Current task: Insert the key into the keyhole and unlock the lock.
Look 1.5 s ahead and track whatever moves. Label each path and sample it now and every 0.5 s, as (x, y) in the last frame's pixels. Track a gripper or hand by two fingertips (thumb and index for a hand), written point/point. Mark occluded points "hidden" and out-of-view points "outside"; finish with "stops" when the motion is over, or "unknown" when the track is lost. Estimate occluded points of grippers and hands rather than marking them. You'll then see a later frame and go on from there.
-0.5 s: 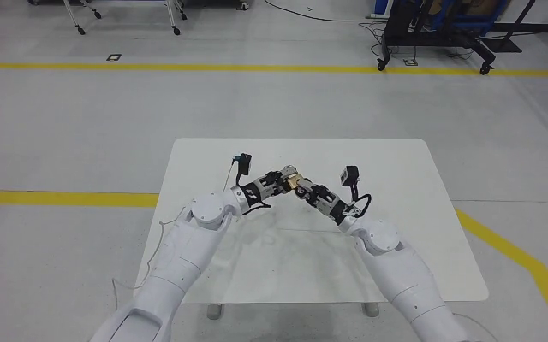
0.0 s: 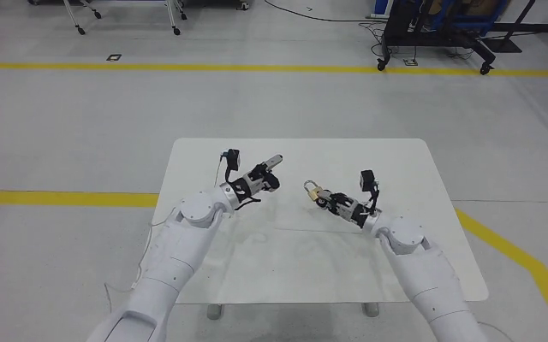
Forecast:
brass padlock with key: (315, 192) (319, 198) (324, 203) (324, 203)
robot's left gripper: (277, 179)/(280, 154) (266, 175)/(267, 152) stops
robot's right gripper: (317, 193)/(317, 194) (319, 197)/(323, 206) (344, 176)/(351, 204) (356, 163)/(355, 188)

